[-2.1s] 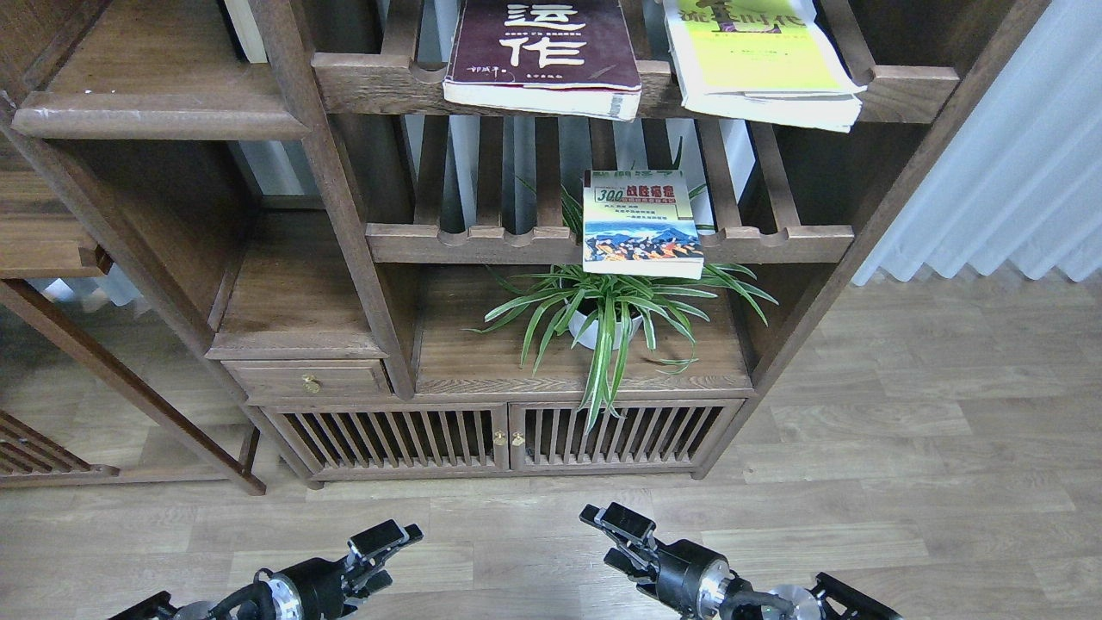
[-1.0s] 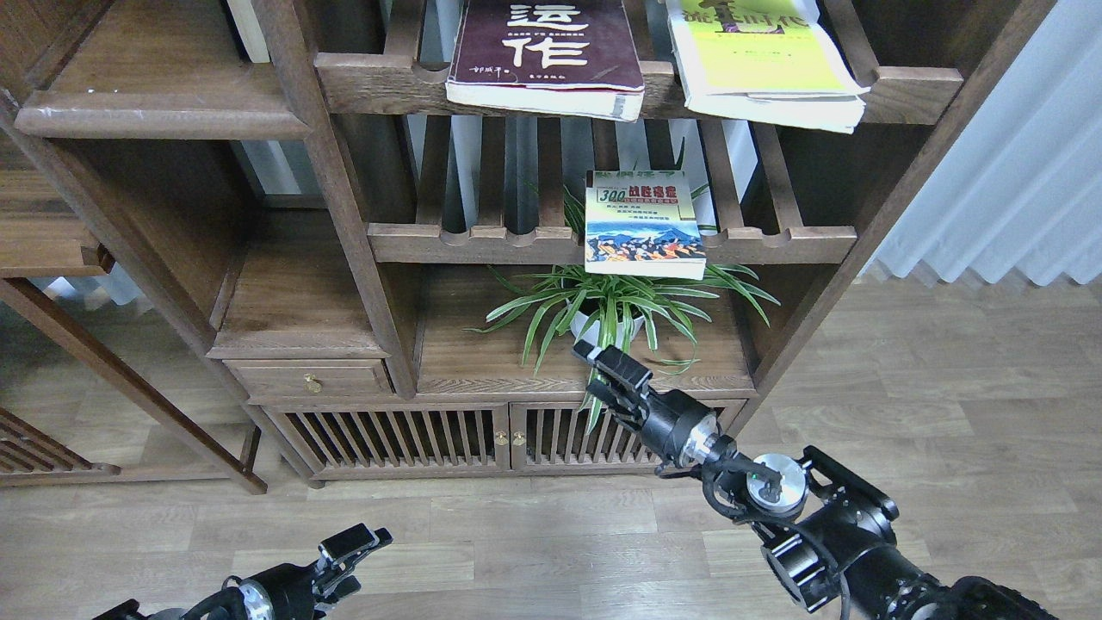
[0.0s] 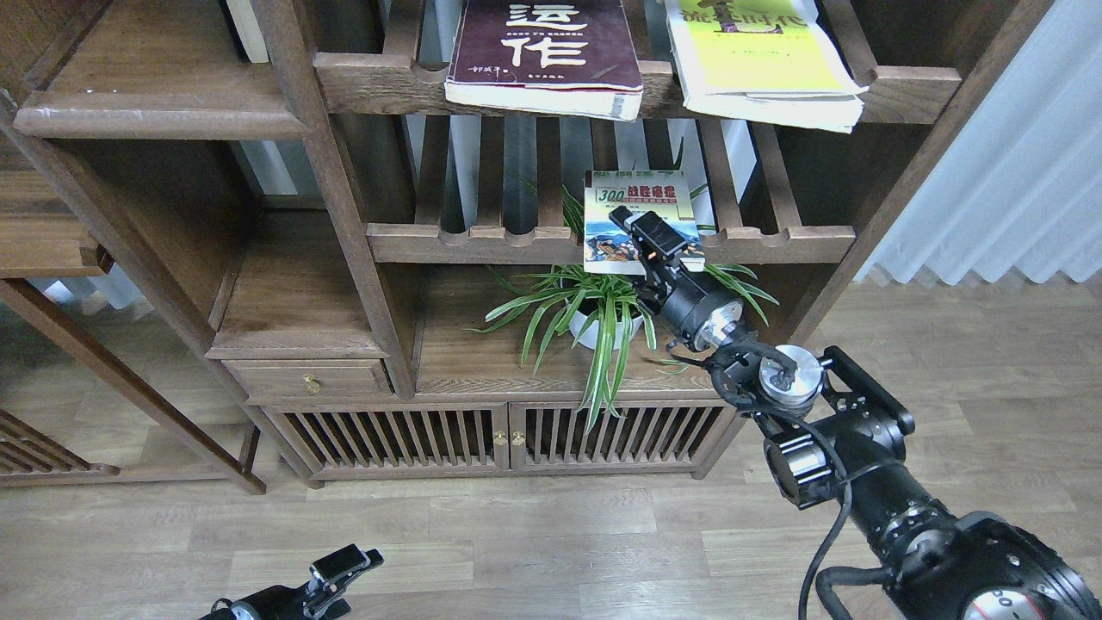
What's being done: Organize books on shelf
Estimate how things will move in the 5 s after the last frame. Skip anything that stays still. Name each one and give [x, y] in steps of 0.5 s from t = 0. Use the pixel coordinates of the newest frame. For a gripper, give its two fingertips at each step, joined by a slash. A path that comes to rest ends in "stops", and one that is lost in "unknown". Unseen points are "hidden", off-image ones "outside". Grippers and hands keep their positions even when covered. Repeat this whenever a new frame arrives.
small book with blue mountain cover: [641, 222] [646, 205] [646, 180] [655, 225] [672, 312] [625, 368] [567, 398] [549, 418] [530, 438] [512, 448] [506, 470]
robot's left gripper: [354, 562]/[391, 613] [353, 558]/[390, 608] [353, 556]/[391, 606] [357, 550]/[395, 600] [428, 495]/[468, 545] [470, 457]/[511, 509] [471, 428]/[517, 476] [475, 429]/[521, 478] [472, 426]/[514, 469] [493, 421]/[508, 435] [476, 450]/[476, 451]
robot's right gripper: [647, 222]/[599, 250] [632, 223]/[610, 237] [622, 214]/[619, 216] [627, 248]/[624, 250] [663, 351]/[660, 354] [611, 425]/[608, 427] [552, 441]/[550, 444] [544, 469]/[541, 473] [524, 477]/[521, 480] [502, 491]/[499, 496] [507, 486]/[493, 507]

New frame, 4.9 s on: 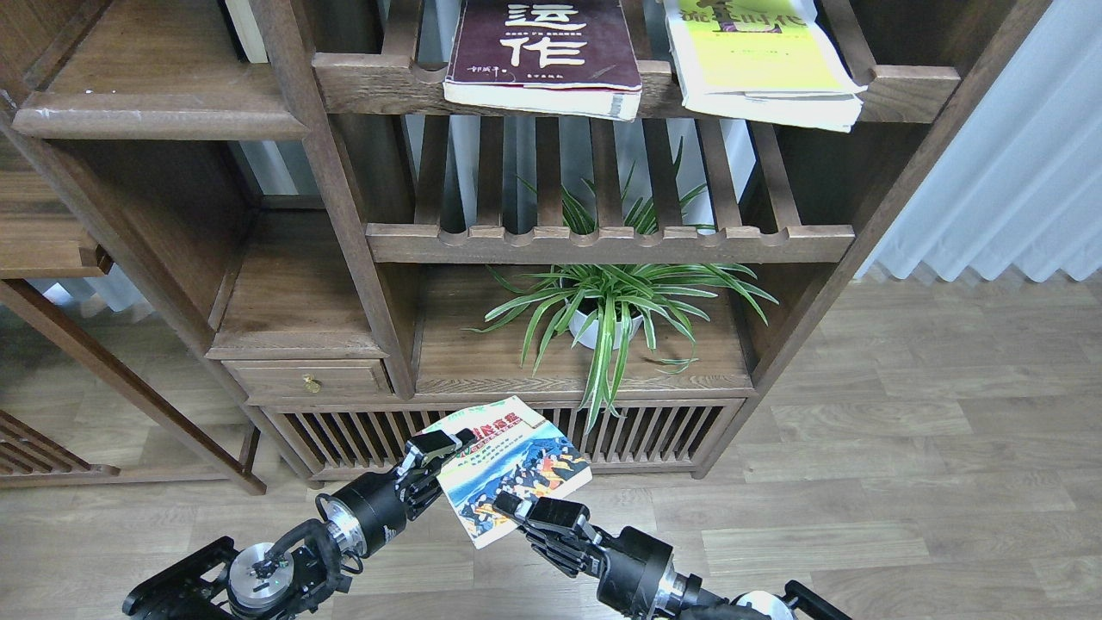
small book with blue mountain cover: [506, 470] [429, 459] [287, 440] [130, 290] [35, 133] [60, 28] [96, 3] [150, 0] [150, 65] stops
robot's left gripper: [476, 450]/[476, 450] [422, 454]/[423, 455] [245, 391]/[246, 393] [109, 233]/[109, 234] outside outside outside outside outside outside outside
robot's right gripper: [503, 491]/[496, 502] [541, 457]/[502, 519] [599, 452]/[557, 503] [602, 445]/[560, 494] [602, 440]/[560, 490] [602, 434]/[560, 484] [604, 429]/[561, 478] [613, 417]/[568, 464] stops

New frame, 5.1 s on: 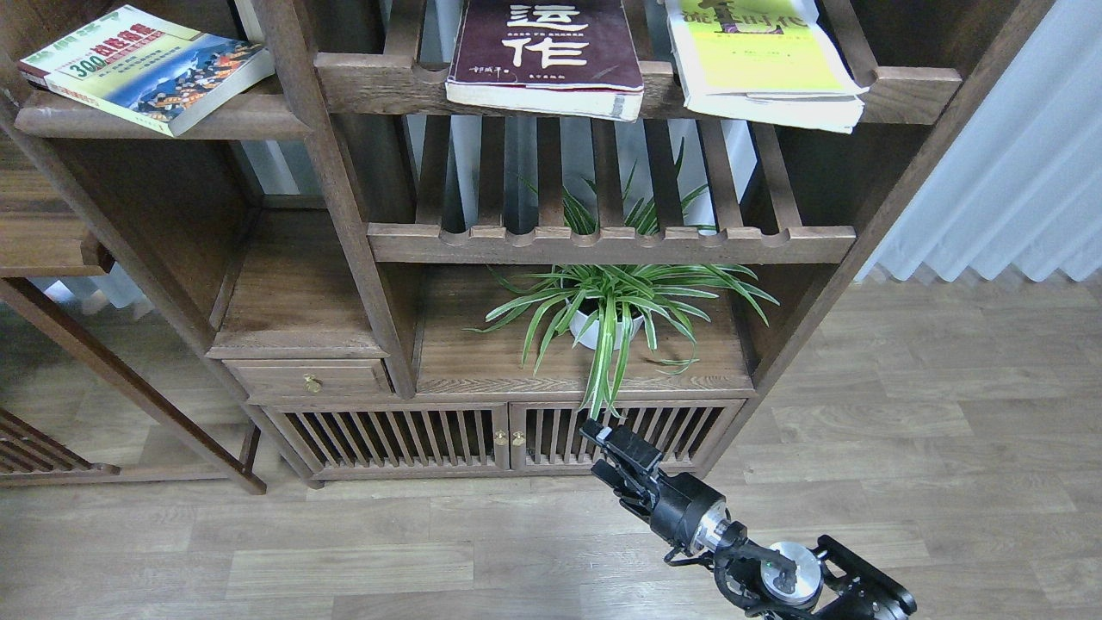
robot's left gripper: outside outside/[400, 21] outside/[622, 64] [766, 22]/[774, 162] [638, 233]/[666, 327] [525, 330]/[571, 397] [510, 371]/[557, 434] [508, 382]/[555, 444] [501, 391]/[547, 452] [495, 396]/[541, 456] [488, 395]/[535, 452]
robot's right gripper: [613, 424]/[569, 471] [615, 431]/[571, 477] [621, 433]/[576, 479] [633, 441]/[586, 484] [675, 405]/[622, 437] [714, 312]/[658, 349] [779, 227]/[714, 264] [825, 129]/[751, 173] [836, 85]/[758, 131] [816, 71]/[740, 113] [777, 31]/[748, 45]

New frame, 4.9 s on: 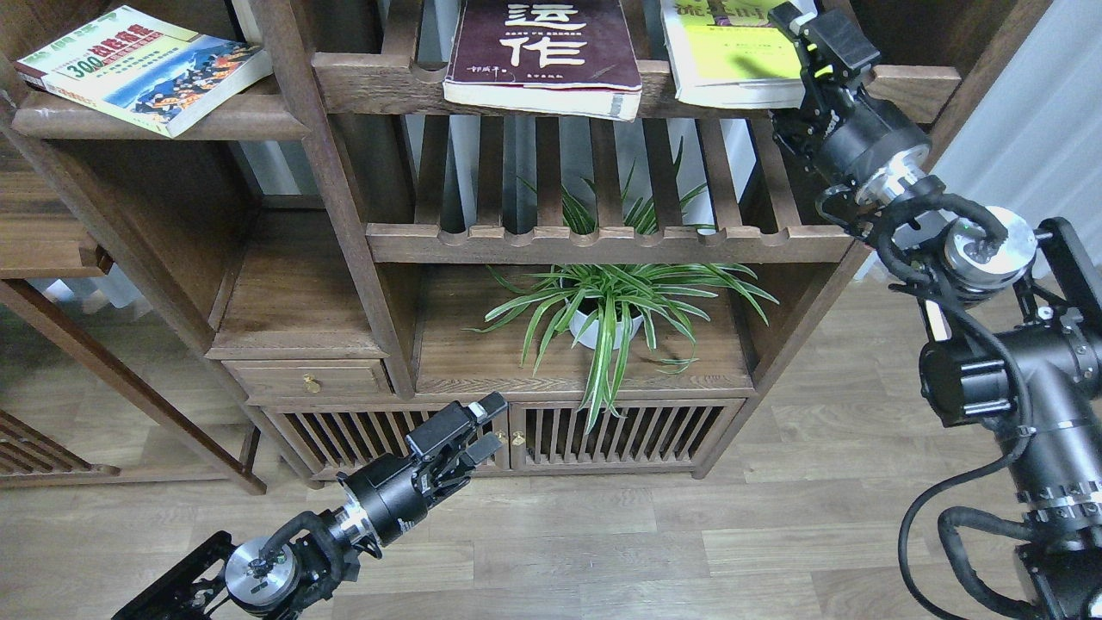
yellow-green book: [746, 31] [771, 5] [802, 4] [903, 35] [988, 126] [911, 270] [775, 313] [637, 304] [587, 307] [565, 326] [543, 322]
robot's left gripper: [488, 395]/[535, 452] [478, 396]/[525, 452] [472, 401]/[519, 455] [473, 396]/[520, 450] [480, 393]/[526, 449] [490, 380]/[536, 438] [521, 386]/[564, 450] [520, 368]/[564, 432] [521, 347]/[565, 412] [528, 330]/[565, 383] [503, 304]/[504, 304]
robot's right gripper: [786, 32]/[738, 57] [777, 26]/[775, 27] [847, 15]/[844, 15] [999, 35]/[996, 36] outside [974, 281]/[971, 281] [808, 311]/[806, 312] [693, 291]/[692, 292] [663, 293]/[662, 294] [620, 323]/[618, 325] [602, 333]/[599, 335]

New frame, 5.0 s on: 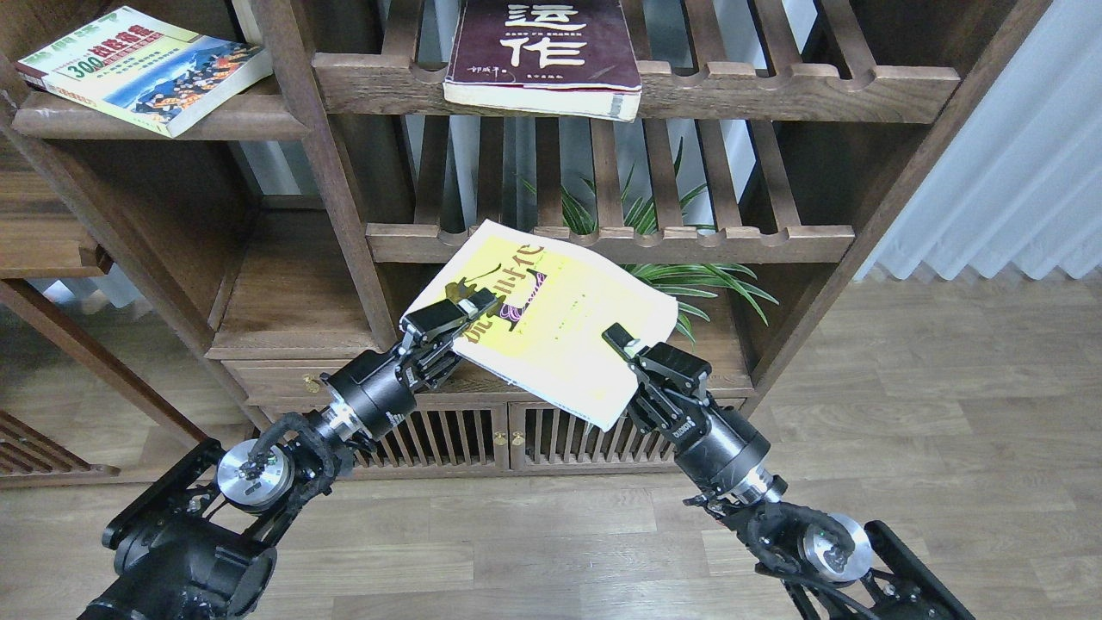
yellow-green book: [542, 322] [533, 322] [465, 336] [329, 334] [180, 250] [110, 149] [50, 65] [2, 0] [33, 0] [58, 0] [106, 0]
robot's left gripper: [502, 303]/[502, 304] [498, 301]/[498, 301] [443, 304]/[443, 304] [308, 293]/[309, 295] [176, 208]/[177, 210] [44, 56]/[46, 59] outside outside outside outside outside
robot's right gripper: [601, 333]/[599, 335] [604, 332]/[562, 366] [615, 367]/[565, 411] [620, 376]/[572, 416] [607, 384]/[562, 426] [607, 382]/[561, 424] [607, 381]/[561, 423] [606, 381]/[560, 423] [605, 376]/[560, 418] stops

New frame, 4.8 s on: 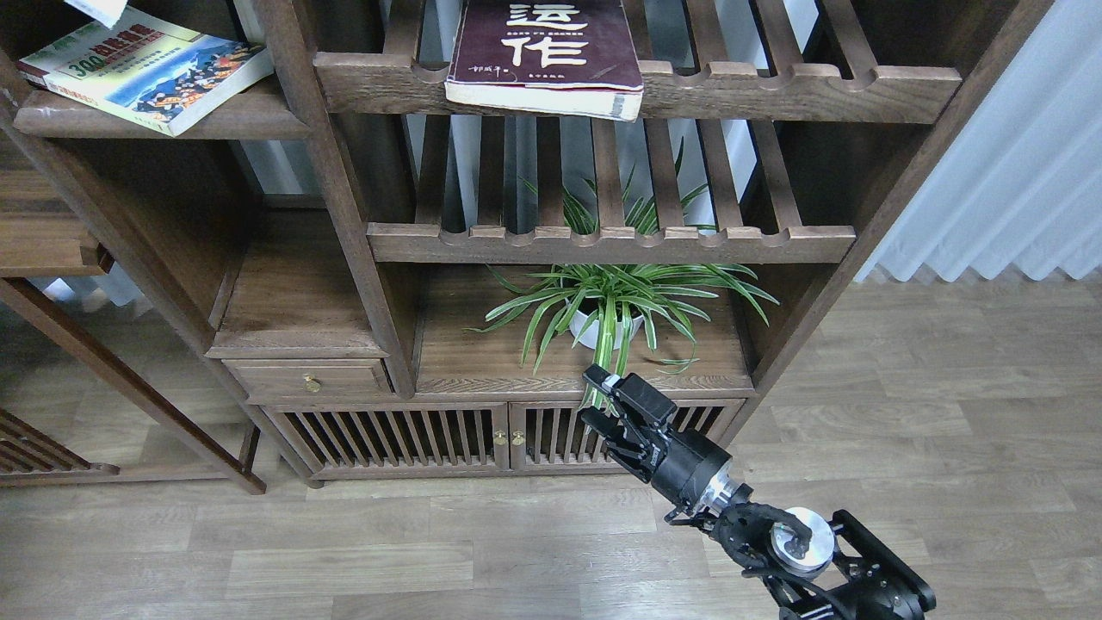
yellow-green book: [79, 0] [137, 0] [145, 3] [155, 3] [160, 3] [160, 3] [160, 3] [160, 3] hidden [160, 3] [160, 3]
robot's left gripper: outside outside outside outside outside outside outside outside outside outside [757, 28]/[777, 157]
robot's right gripper: [609, 372]/[563, 414] [611, 371]/[564, 412] [611, 372]/[564, 414] [610, 372]/[564, 414] [611, 383]/[565, 425] [601, 392]/[556, 437] [603, 394]/[557, 440] [606, 391]/[559, 436] [623, 380]/[574, 422] [732, 333]/[677, 366] [741, 326]/[686, 359]

